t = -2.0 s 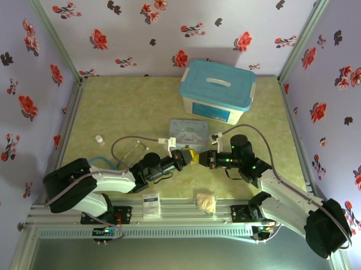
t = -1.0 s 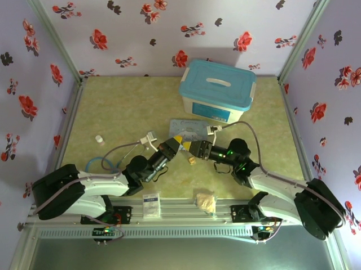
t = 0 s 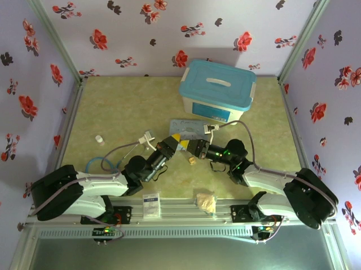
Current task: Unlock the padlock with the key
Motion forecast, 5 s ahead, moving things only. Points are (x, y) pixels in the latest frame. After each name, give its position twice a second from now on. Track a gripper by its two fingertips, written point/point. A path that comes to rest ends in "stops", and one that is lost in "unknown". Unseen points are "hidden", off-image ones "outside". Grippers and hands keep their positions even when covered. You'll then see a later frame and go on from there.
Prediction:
small key: (179, 142) (187, 146) (194, 150) (204, 157) (207, 161) (208, 163) (208, 165) (205, 165) (201, 165) (199, 165) (198, 163)
robot's left gripper: (180, 135)/(180, 135) (179, 136)/(179, 135) (174, 140)/(180, 137) (181, 159)/(190, 158) (187, 155)/(196, 154) (186, 157)/(195, 156) (191, 156)/(197, 155) (195, 155)/(197, 155) (193, 155)/(194, 155) (191, 153)/(192, 153) (191, 153)/(192, 152)
robot's right gripper: (182, 143)/(182, 143) (182, 143)/(182, 143) (192, 150)/(192, 150) (207, 163)/(208, 163) (210, 163)/(210, 163) (211, 165)/(211, 165) (211, 167)/(211, 167) (208, 168)/(208, 168) (203, 167)/(203, 167) (201, 168)/(201, 168) (200, 164)/(200, 164)

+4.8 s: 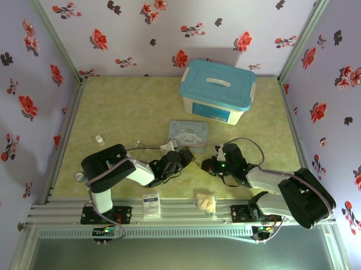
small key: (198, 164) (198, 162) (197, 160) (197, 158) (196, 157) (195, 156) (194, 160) hidden hidden hidden hidden
robot's right gripper: (200, 166)/(200, 166) (200, 163)/(200, 163) (199, 160)/(199, 160) (198, 159)/(198, 159) (196, 156)/(196, 156) (195, 157)/(195, 157) (194, 156)/(199, 159) (194, 162)/(200, 160) (192, 164)/(197, 161) (192, 163)/(194, 162) (191, 167)/(191, 167)

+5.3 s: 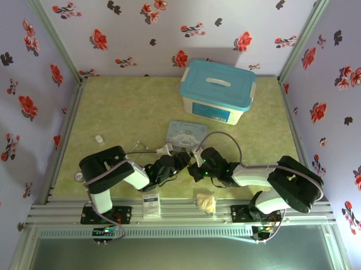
small key: hidden hidden hidden hidden (188, 165) hidden hidden hidden hidden (182, 170) (182, 170)
robot's left gripper: (188, 158)/(190, 155) (187, 158)/(190, 155) (189, 157)/(191, 154) (185, 157)/(187, 156) (185, 157)/(189, 156) (184, 160)/(189, 160) (178, 164)/(183, 165) (179, 164)/(184, 166) (182, 164)/(188, 167) (176, 155)/(187, 158) (166, 156)/(177, 156)
robot's right gripper: (189, 168)/(189, 167) (188, 168)/(188, 168) (187, 167)/(188, 167) (188, 163)/(194, 161) (196, 159)/(203, 156) (197, 158)/(204, 156) (198, 158)/(205, 156) (198, 158)/(205, 156) (205, 155)/(212, 154) (206, 155)/(215, 154) (189, 161)/(198, 160)

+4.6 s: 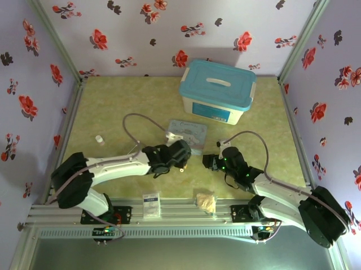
brass padlock: (184, 159) (184, 159) (184, 159) (183, 159) (184, 160) (186, 161) (185, 160) (187, 157) (192, 153) (196, 149) (200, 150)
small key: (182, 170) (182, 170) (182, 170) hidden hidden (184, 171) (182, 168) (182, 164) (184, 160) (188, 155) (192, 156)
robot's left gripper: (174, 153)/(184, 155) (166, 156)/(178, 155) (163, 155)/(174, 153) (159, 155)/(171, 153) (155, 151)/(167, 149) (163, 129)/(176, 129) (163, 133)/(175, 133) (167, 132)/(175, 132) (169, 132)/(177, 132) stops
robot's right gripper: (205, 156)/(214, 155) (187, 161)/(196, 159) (184, 163)/(192, 162) (183, 164)/(190, 163) (183, 163)/(187, 163) (187, 164)/(189, 165) (185, 161)/(186, 161) (186, 158)/(187, 159) (192, 154)/(193, 155) (196, 151)/(196, 152) (200, 151)/(201, 151)

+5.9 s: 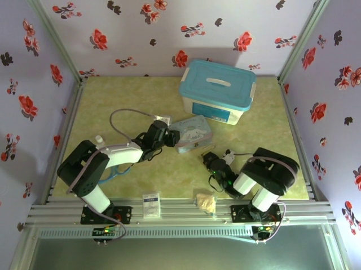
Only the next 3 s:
brass padlock: (208, 151) (217, 156) (218, 162) (222, 164) stops
small key: (200, 157) (211, 159) (214, 171) (220, 173) (223, 174) stops
robot's left gripper: (170, 133)/(177, 133) (165, 134)/(176, 135) (163, 134)/(175, 136) (161, 143)/(177, 146) (142, 137)/(162, 138) (94, 133)/(116, 129) (92, 132)/(111, 127)
robot's right gripper: (207, 153)/(207, 154) (219, 158)/(220, 159) (217, 165)/(218, 165) (221, 166)/(226, 168) (225, 148)/(245, 153) (253, 132)/(272, 140) (250, 128)/(269, 134)

